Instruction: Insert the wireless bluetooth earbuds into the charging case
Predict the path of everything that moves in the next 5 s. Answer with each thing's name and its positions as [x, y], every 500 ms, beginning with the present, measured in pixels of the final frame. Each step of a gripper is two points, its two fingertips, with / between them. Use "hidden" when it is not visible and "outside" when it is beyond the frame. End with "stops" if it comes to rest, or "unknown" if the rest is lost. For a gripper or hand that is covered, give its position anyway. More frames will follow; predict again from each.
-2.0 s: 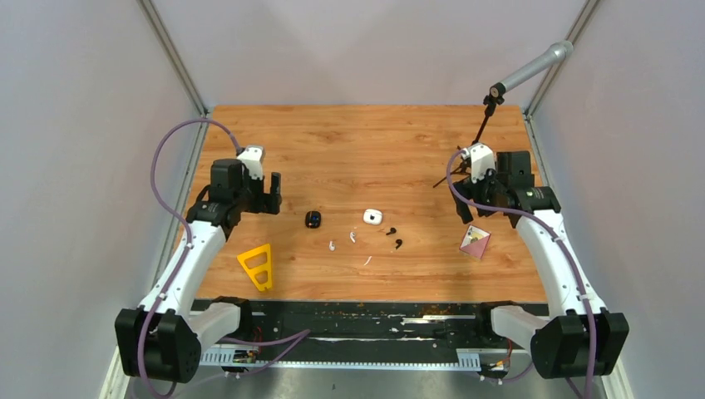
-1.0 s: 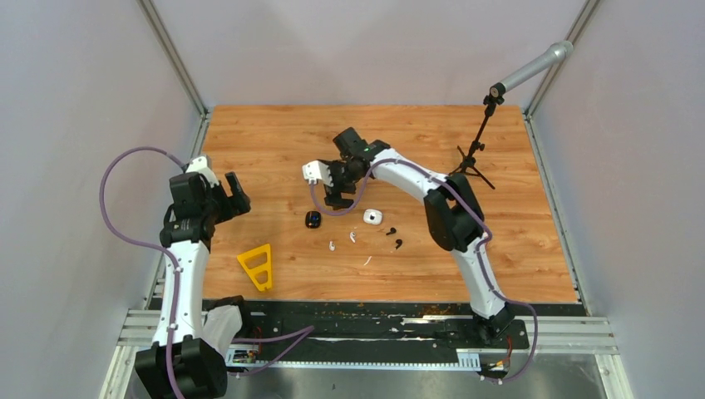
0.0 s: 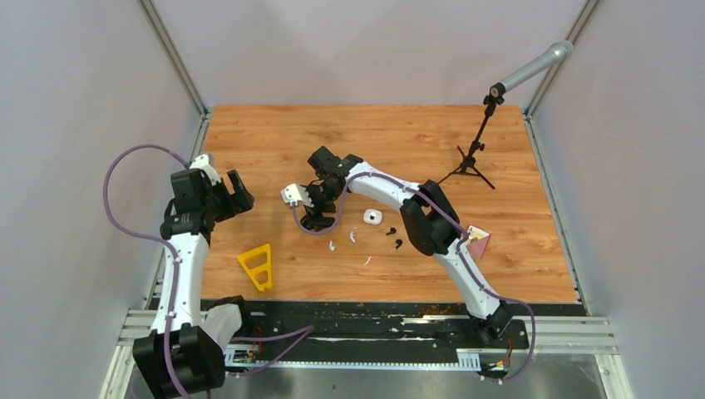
black charging case: [313, 219] [313, 219] [325, 199] [332, 153] hidden hidden [359, 174] [362, 167] stops
robot's left gripper: [226, 208]/[252, 198] [233, 207]/[257, 197] [263, 195]/[282, 187] [322, 145]/[329, 149] [338, 143]/[341, 146] [342, 149]/[344, 151] [356, 171]/[357, 179] [361, 163]/[363, 171] [364, 164]/[365, 172] [365, 165]/[366, 174] [364, 168]/[366, 181]
robot's right gripper: [317, 230]/[308, 210] [316, 232]/[311, 217] [329, 214]/[327, 201] [339, 152]/[343, 134] [337, 153]/[341, 135] [340, 173]/[345, 139] [363, 167]/[365, 144] [369, 184]/[369, 168] [368, 178]/[368, 170] stops

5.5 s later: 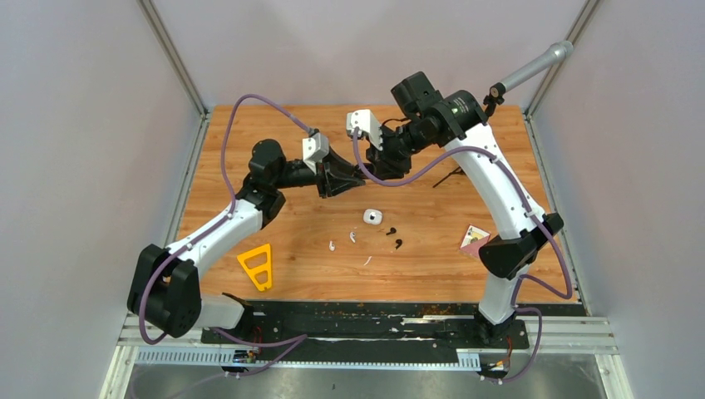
black charging case: [363, 172] [364, 172] [365, 172] [364, 170] [363, 167] [363, 164] [358, 155] [344, 141] [329, 138] stops
robot's left gripper: [365, 173]/[366, 182] [365, 174]/[366, 182] [366, 175]/[367, 182] [367, 174]/[368, 181] [366, 172]/[367, 179] [367, 172]/[368, 179] [363, 168]/[364, 174] [340, 141]/[342, 147] [332, 146]/[335, 151] stops
robot's right gripper: [375, 180]/[375, 173] [375, 180]/[376, 173] [375, 181]/[375, 174] [373, 188]/[375, 167] [374, 174]/[380, 161] [371, 159]/[377, 148] [393, 150]/[400, 137] [408, 206]/[412, 202] [402, 220]/[404, 215] [394, 241]/[402, 234] [394, 242]/[402, 237]

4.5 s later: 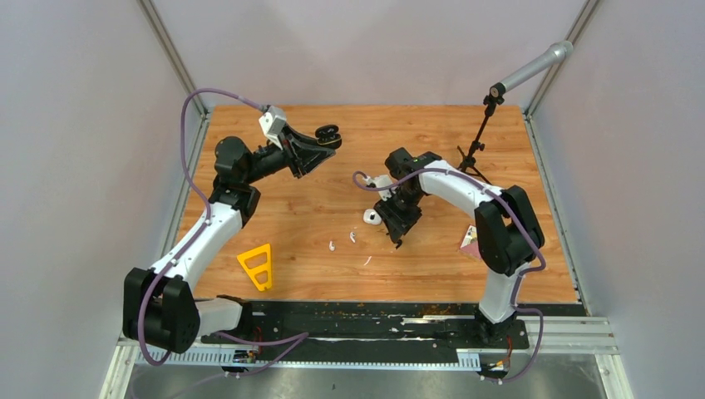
black charging case: [328, 137] [327, 140] [327, 142] [327, 143] [327, 142] [329, 143] [340, 153] hidden [348, 161] stops
black earbud: [399, 244] [399, 244] [399, 244] [399, 244] [398, 245] [398, 210] hidden hidden hidden hidden hidden
robot's left gripper: [331, 145]/[334, 150] [330, 149]/[334, 154] [330, 151]/[333, 156] [330, 152]/[333, 157] [330, 150]/[333, 156] [332, 150]/[335, 155] [345, 162]/[347, 168] [351, 171]/[352, 177] stops
robot's right gripper: [394, 241]/[402, 234] [394, 242]/[402, 237] [394, 244]/[400, 239] [395, 244]/[399, 240] [396, 244]/[399, 241] [400, 211]/[402, 207] [385, 145]/[387, 140] [364, 152]/[364, 146] [359, 156]/[359, 150] stops

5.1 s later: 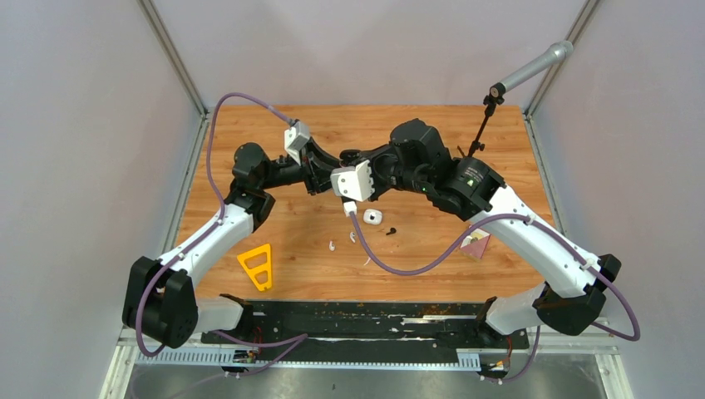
black charging case: [350, 160] [351, 160] [350, 160] [348, 164] [345, 169] [344, 170] [344, 170] [343, 168] [337, 160] [330, 155] [324, 150]
robot's left gripper: [353, 169]/[355, 175] [353, 168]/[355, 175] [353, 168]/[354, 174] [353, 169]/[354, 176] [348, 176]/[349, 183] [347, 178]/[348, 185] [347, 177]/[348, 184] [347, 177]/[349, 185] [336, 161]/[339, 168] [328, 159]/[331, 165] [326, 159]/[329, 165]
robot's right gripper: [361, 161]/[360, 156] [361, 164]/[360, 156] [362, 167]/[358, 148] [377, 156]/[381, 118] [361, 183]/[367, 153] [352, 178]/[362, 156] [354, 174]/[364, 155] [356, 168]/[366, 149] [401, 190]/[408, 183] [404, 221]/[406, 214] [399, 226]/[393, 217]

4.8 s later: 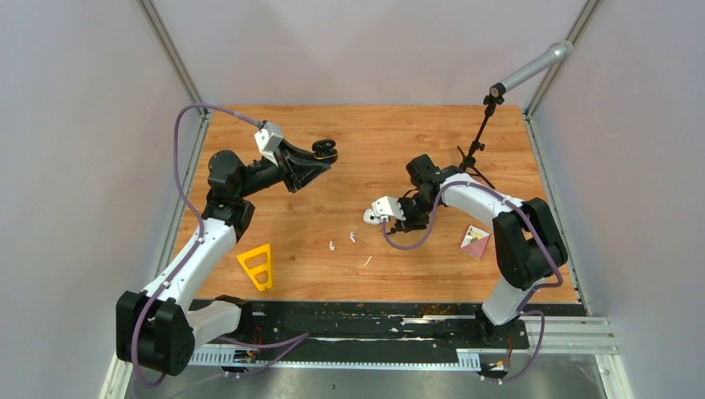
black charging case: [325, 151] [321, 149] [318, 148] [318, 148] [318, 149] [325, 155] [340, 168] [349, 183] stops
black earbud: [391, 231] hidden hidden hidden hidden hidden [363, 197] hidden hidden hidden hidden
robot's left gripper: [326, 158]/[329, 164] [322, 157]/[326, 163] [320, 155]/[324, 161] [320, 157]/[323, 162] [320, 156]/[323, 162] [324, 159]/[327, 165] [338, 172]/[340, 179] [351, 189]/[352, 197] stops
robot's right gripper: [404, 232]/[400, 222] [396, 229]/[389, 222] [394, 234]/[387, 229] [394, 238]/[389, 234] [391, 238]/[388, 235] [374, 207]/[373, 203] [366, 199]/[366, 196] [353, 189]/[353, 187] [348, 189]/[349, 187] stops

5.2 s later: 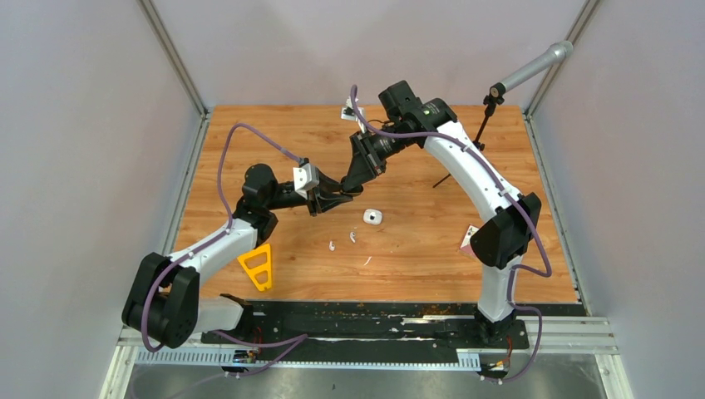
robot's right gripper: [344, 188]/[345, 187] [345, 188]/[346, 187] [346, 187]/[349, 184] [348, 184]/[352, 180] [350, 173]/[350, 172] [344, 180]/[344, 180] stops

